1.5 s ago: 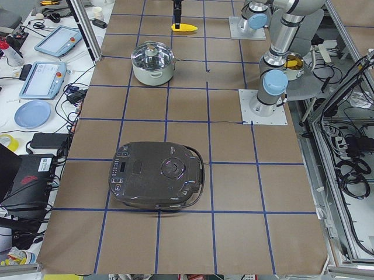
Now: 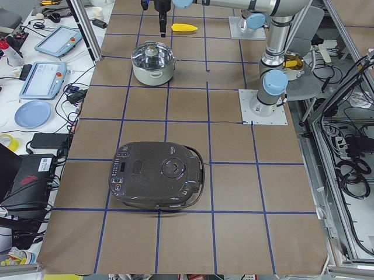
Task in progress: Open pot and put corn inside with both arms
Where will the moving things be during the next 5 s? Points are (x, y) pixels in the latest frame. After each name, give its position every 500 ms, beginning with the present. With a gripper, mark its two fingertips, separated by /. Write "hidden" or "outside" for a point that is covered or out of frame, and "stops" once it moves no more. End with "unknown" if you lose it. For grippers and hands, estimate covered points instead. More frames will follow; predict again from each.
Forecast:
glass pot lid: (152, 55) (152, 55) (152, 55) (152, 57) (150, 71) (149, 85) (149, 100) (160, 116) stops
yellow corn cob: (184, 27) (184, 27) (184, 27) (183, 27) (176, 20) (169, 14) (162, 11) (153, 25) (152, 39) (152, 52) (152, 60)
left gripper: outside outside outside (178, 29)/(178, 25) (171, 23)/(171, 19) (164, 16)/(164, 13) (156, 14)/(156, 10) (146, 27)/(146, 23) (145, 40)/(145, 36) (144, 53)/(144, 49) (143, 54)/(144, 50)
right gripper: (163, 37)/(163, 33) (159, 43)/(159, 38) (154, 49)/(154, 44) (150, 56)/(150, 51) (148, 70)/(148, 65) (146, 84)/(146, 79) (146, 99)/(146, 93) (157, 113)/(158, 108) (157, 99)/(155, 94) (157, 84)/(153, 80) (164, 66)/(161, 61)

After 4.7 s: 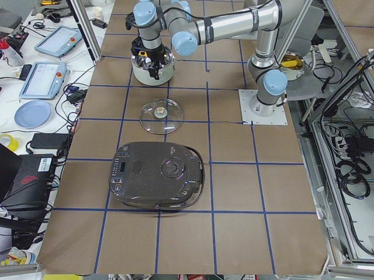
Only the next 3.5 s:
yellow corn cob: (152, 56) (152, 61) (152, 65) stops
left gripper: (144, 57)/(144, 53) (143, 53)/(143, 49) (143, 50)/(143, 45) outside outside outside outside outside
right gripper: (157, 80)/(153, 75) (167, 60)/(165, 55) (175, 44)/(173, 39) (172, 42)/(171, 37) (169, 41)/(168, 36) stops

